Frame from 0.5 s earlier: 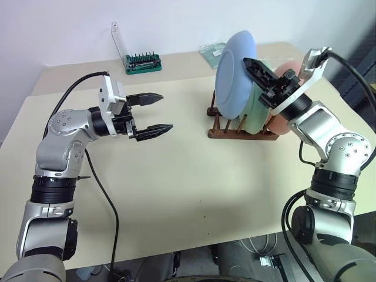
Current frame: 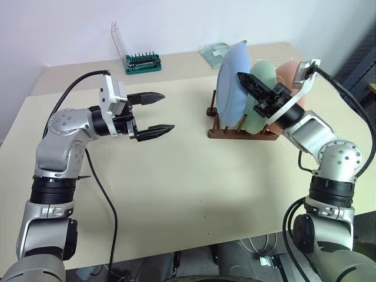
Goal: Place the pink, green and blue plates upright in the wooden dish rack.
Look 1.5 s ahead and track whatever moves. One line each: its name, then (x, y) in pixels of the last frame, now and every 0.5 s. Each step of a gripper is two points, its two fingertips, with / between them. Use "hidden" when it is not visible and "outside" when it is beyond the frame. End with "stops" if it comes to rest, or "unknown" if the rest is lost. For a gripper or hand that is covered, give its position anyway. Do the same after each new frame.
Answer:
blue plate: (233, 84) (228, 94) stops
left gripper: (165, 96)/(175, 126) (166, 96)/(175, 126) (171, 109)/(178, 138) (175, 122)/(182, 151)
right gripper: (240, 73)/(237, 73) (263, 33)/(260, 34) (279, 97)/(271, 124) (282, 127)/(275, 164)

